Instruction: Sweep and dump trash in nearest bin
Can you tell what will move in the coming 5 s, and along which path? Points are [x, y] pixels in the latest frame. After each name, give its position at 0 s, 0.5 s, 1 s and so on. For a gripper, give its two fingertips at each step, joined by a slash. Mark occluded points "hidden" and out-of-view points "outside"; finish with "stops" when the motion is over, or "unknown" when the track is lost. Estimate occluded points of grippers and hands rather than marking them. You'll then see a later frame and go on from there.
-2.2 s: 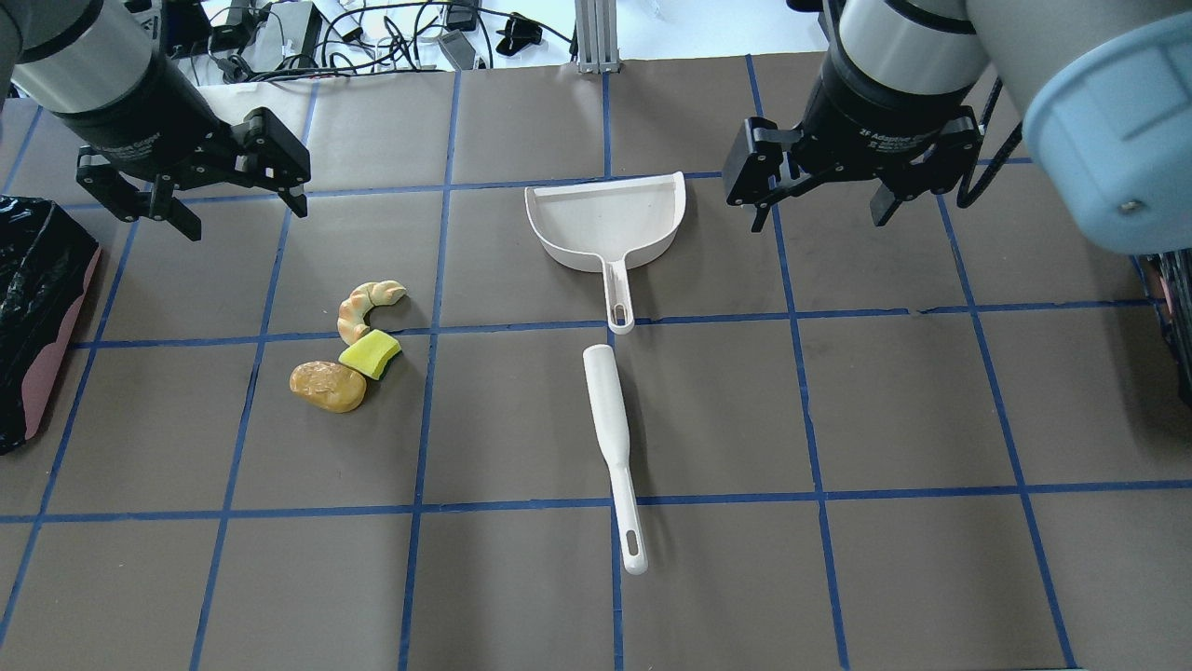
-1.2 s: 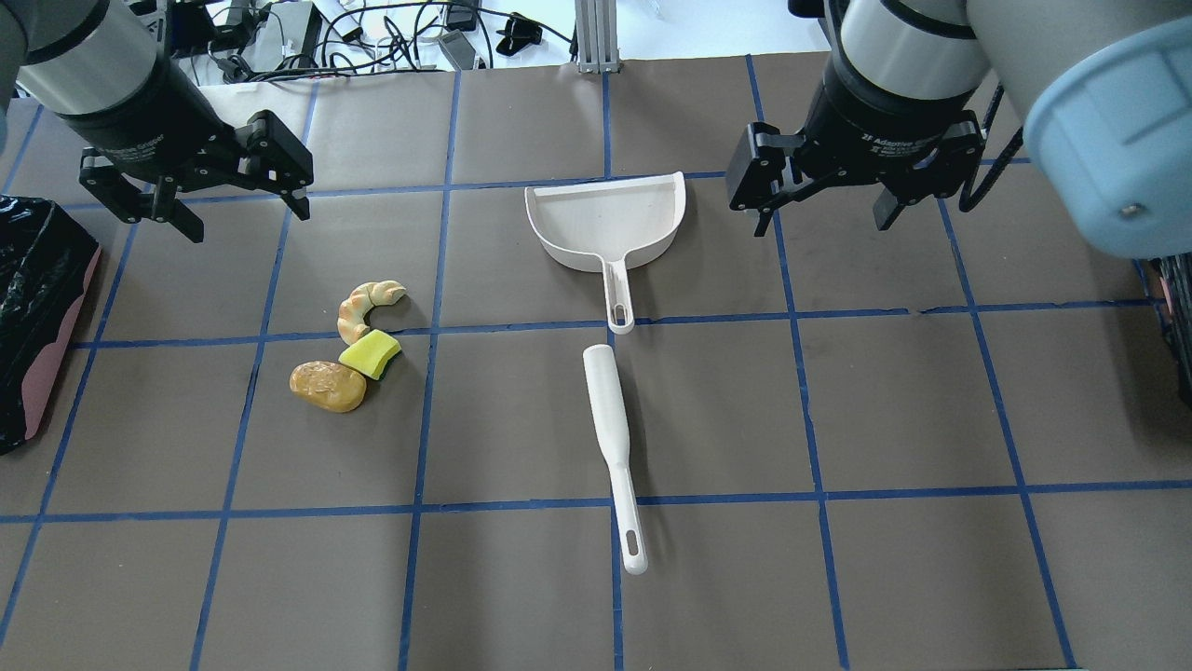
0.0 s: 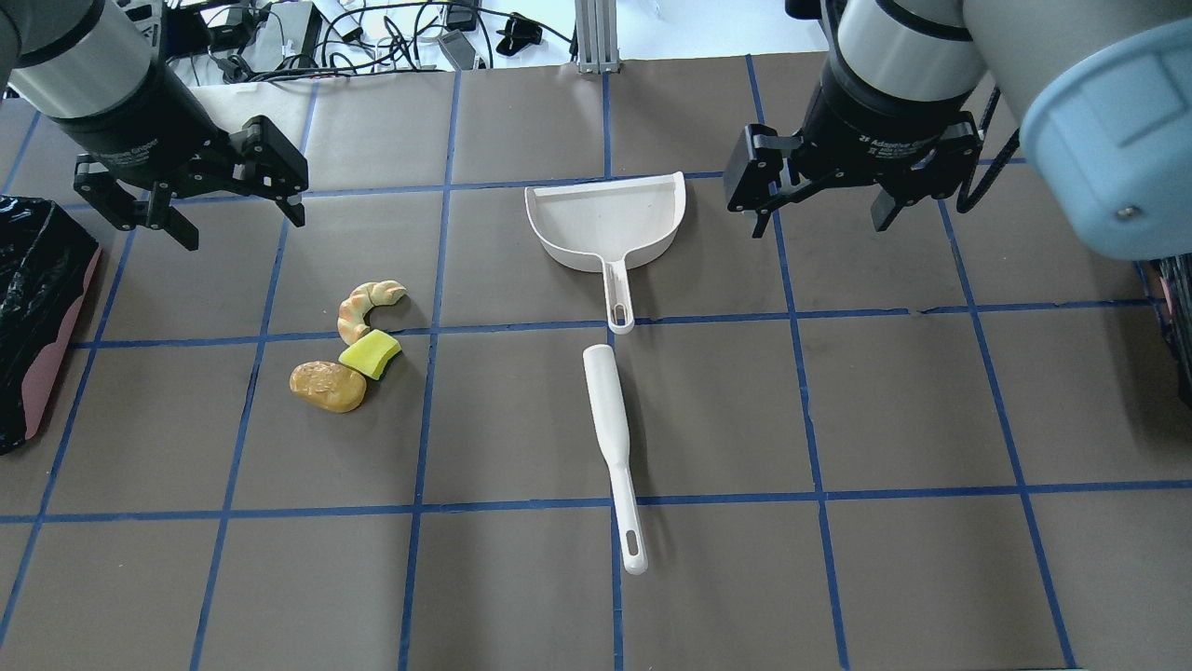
white dustpan: [607, 235] [607, 235] [607, 235] [607, 235] [607, 235] [607, 235] [607, 235] [607, 235] [607, 235] [610, 235] [537, 185]
robot's left gripper: [202, 244]/[299, 222] [219, 265]/[313, 244] [262, 241]/[345, 219] [340, 201]/[417, 183] [445, 207]/[520, 193] [529, 230]/[600, 222] [578, 256]/[647, 247] [588, 286]/[654, 281] [595, 302]/[644, 298] [606, 304]/[638, 302] [601, 277]/[625, 277]
robot's right gripper: [759, 227]/[872, 222] [760, 228]/[872, 223] [759, 232]/[872, 226] [720, 299]/[829, 289] [649, 467]/[744, 446] [622, 517]/[705, 499] [602, 528]/[676, 511] [600, 539]/[668, 521] [603, 544]/[664, 528] [623, 543]/[647, 537] [625, 541]/[647, 536]

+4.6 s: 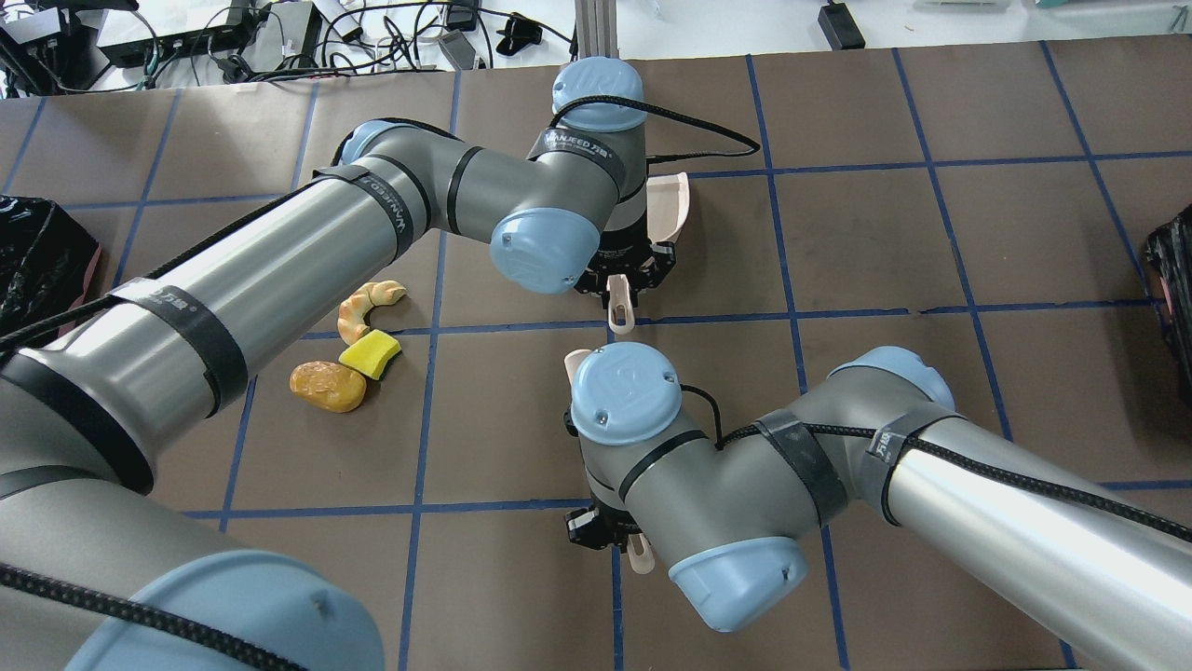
white dustpan: [611, 235] [527, 178] [443, 120] [285, 124] [173, 204] [149, 282] [165, 318] [189, 322] [212, 321] [225, 322] [228, 321]
white hand brush: [609, 458] [614, 456] [619, 453] [617, 451] [597, 437] [537, 416] [493, 410] [439, 408] [391, 408] [366, 406] [353, 405]
robot's left gripper: [608, 303]/[637, 301] [596, 269]/[620, 269] [426, 186]/[452, 190] [166, 176]/[185, 188] [22, 239]/[29, 257] [13, 275]/[7, 297] [42, 287]/[31, 308] [76, 299]/[66, 319] [102, 297]/[93, 316] [121, 295]/[111, 314] [123, 295]/[114, 315]
robot's right gripper: [624, 543]/[646, 537] [625, 541]/[647, 535] [619, 538]/[642, 537] [595, 540]/[618, 543] [559, 521]/[581, 530] [488, 486]/[506, 499] [443, 467]/[457, 483] [370, 460]/[382, 476] [312, 451]/[324, 467] [287, 450]/[299, 465] [277, 450]/[290, 464]

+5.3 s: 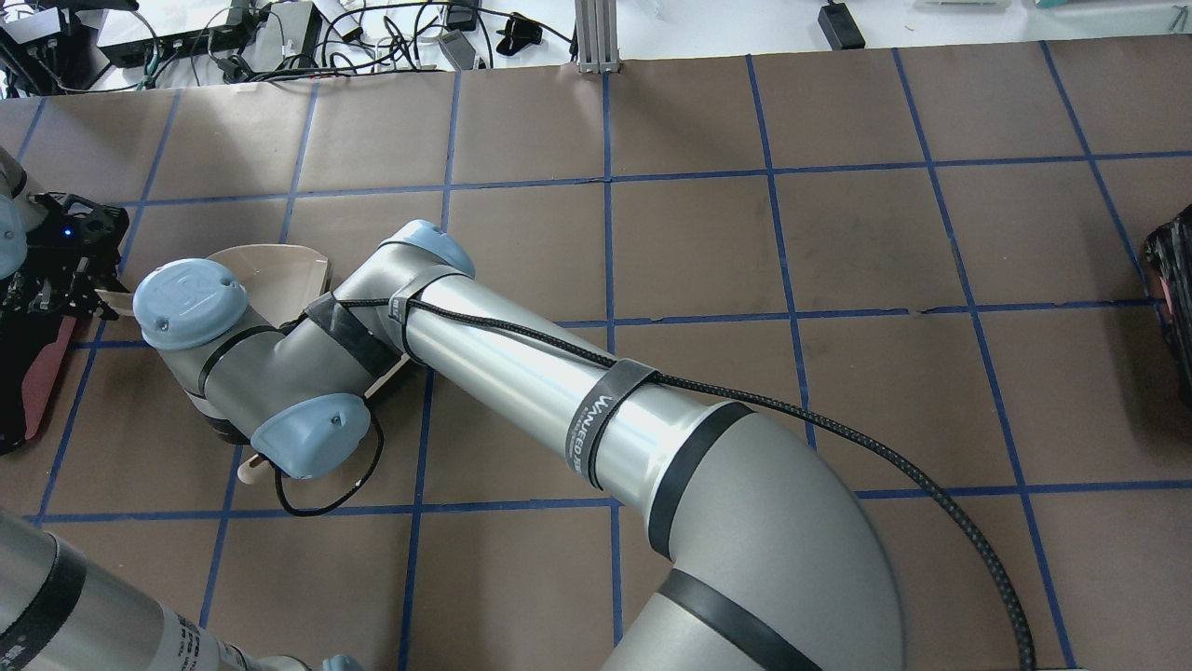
white dustpan: [227, 321] [227, 321] [227, 321] [227, 321] [226, 321] [225, 322] [223, 320] [226, 306] [231, 296] stops
white hand brush: [348, 406] [316, 389] [288, 373] [276, 367] [278, 362] [303, 357] [341, 339] [388, 310] [389, 304] [374, 303] [340, 312]
brown oval bread roll: hidden hidden hidden hidden hidden hidden [212, 318] [218, 304] [224, 298] stops
robot's right gripper: [271, 453]/[285, 466] [246, 442]/[262, 454] [233, 441]/[252, 449] [239, 442]/[261, 444] [255, 442]/[278, 443] [268, 437]/[291, 439] [291, 420]/[311, 426] [339, 368]/[357, 377] [331, 356]/[347, 366] [323, 363]/[341, 371] [306, 386]/[327, 388]

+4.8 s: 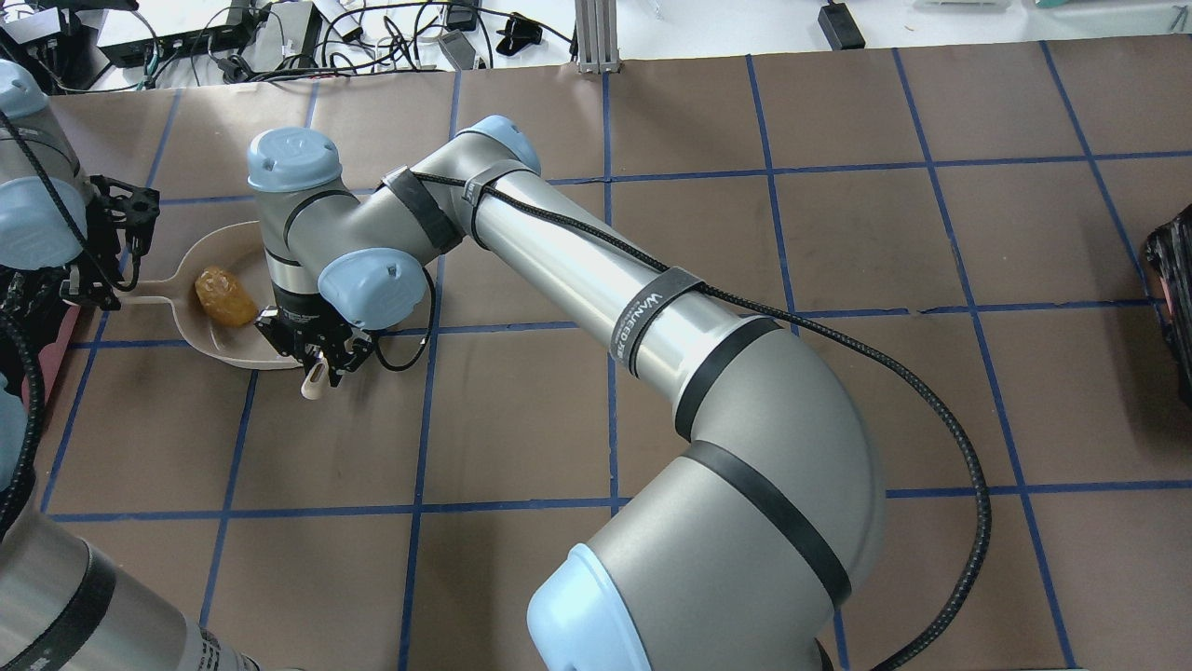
white dustpan: [231, 296] [231, 296] [231, 296] [231, 296] [227, 284] [182, 248] [88, 224] hidden hidden hidden hidden
white hand brush: [363, 302] [301, 329] [288, 332] [308, 309] [410, 334] [529, 391] [598, 428] [598, 441] [598, 447] [598, 443] [594, 434]
curved croissant: hidden hidden hidden [248, 278] [245, 266] [196, 232] [91, 209] hidden hidden hidden hidden
yellow sponge piece: hidden hidden [245, 335] [258, 327] [257, 314] [216, 281] [119, 256] hidden hidden hidden hidden
brown oval bread roll: [225, 296] [223, 299] [218, 302] [218, 300] [212, 289] [163, 263] [63, 252] hidden hidden hidden hidden
robot's left gripper: [120, 288]/[116, 307] [120, 288]/[116, 307] [120, 288]/[116, 307] [121, 288]/[117, 307] [119, 275]/[115, 295] [93, 260]/[93, 280] outside outside outside outside outside
robot's right gripper: [315, 375]/[335, 380] [287, 416]/[309, 413] [285, 419]/[307, 414] [297, 392]/[319, 392] [404, 424]/[426, 426] [547, 480]/[569, 481] [582, 517]/[604, 520] [581, 529]/[603, 530] [582, 539]/[605, 541] [581, 532]/[604, 534] [577, 523]/[599, 525]

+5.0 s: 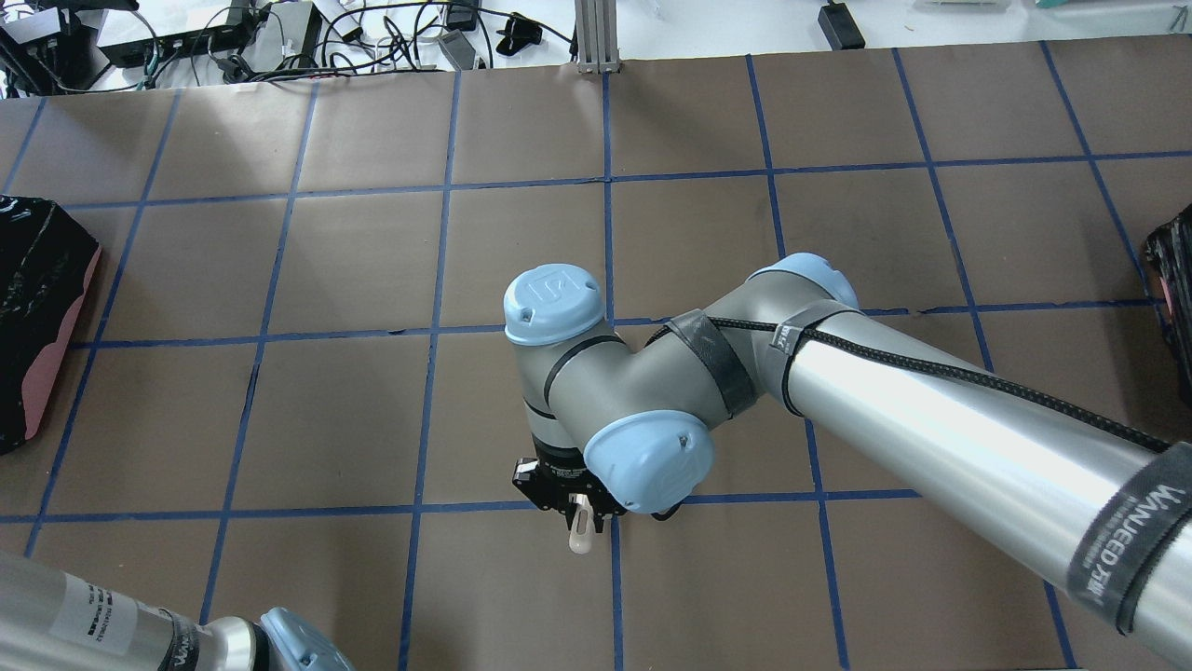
white dustpan: hidden hidden hidden hidden [68, 72] [234, 82] [400, 92] [533, 142] [578, 186] [608, 221] [615, 239]
robot's left gripper: outside outside outside outside outside [163, 134]/[191, 142] [343, 170]/[370, 173] [479, 219]/[504, 222] [556, 265]/[582, 265] [586, 289]/[611, 289] [591, 305]/[616, 306]
robot's right gripper: [576, 524]/[599, 526] [582, 518]/[604, 521] [567, 510]/[618, 516] [545, 473]/[623, 482] [557, 434]/[652, 445] [581, 401]/[692, 403] [689, 294]/[800, 284] [814, 224]/[926, 206] [832, 203]/[943, 184] [817, 210]/[927, 199] [814, 222]/[924, 213]

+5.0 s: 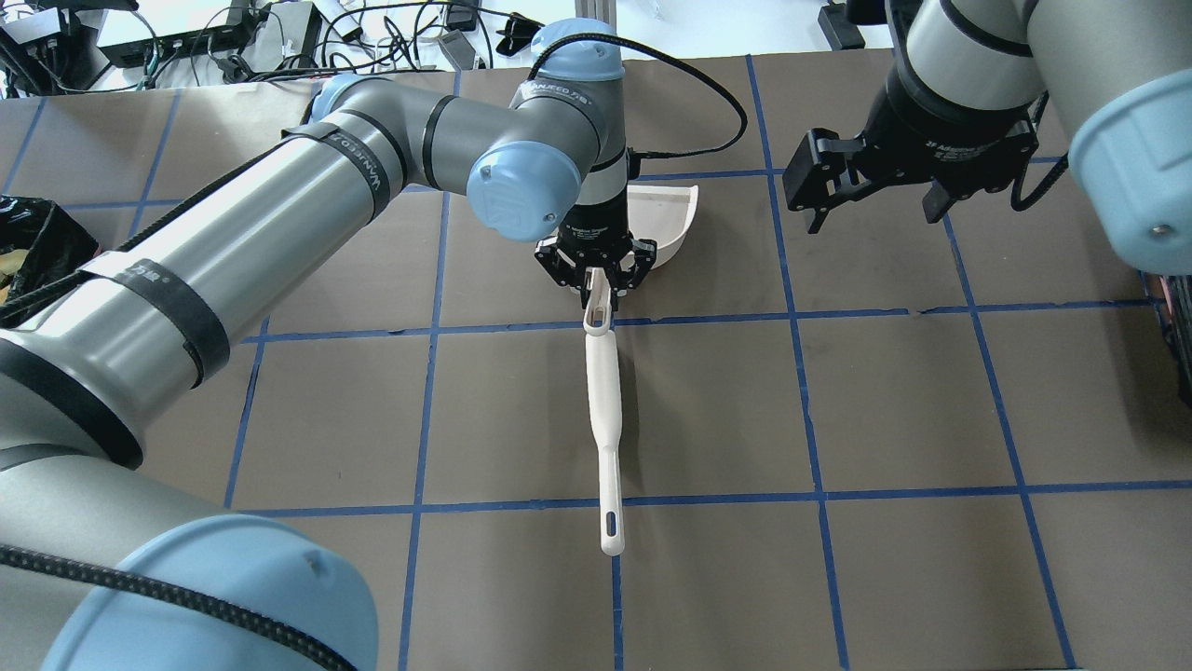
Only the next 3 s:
robot's left gripper: [591, 304]/[616, 305] [593, 309]/[618, 311] [604, 312]/[629, 313] [585, 301]/[643, 302] [475, 236]/[547, 227] [256, 164]/[337, 145] [192, 179]/[283, 161]

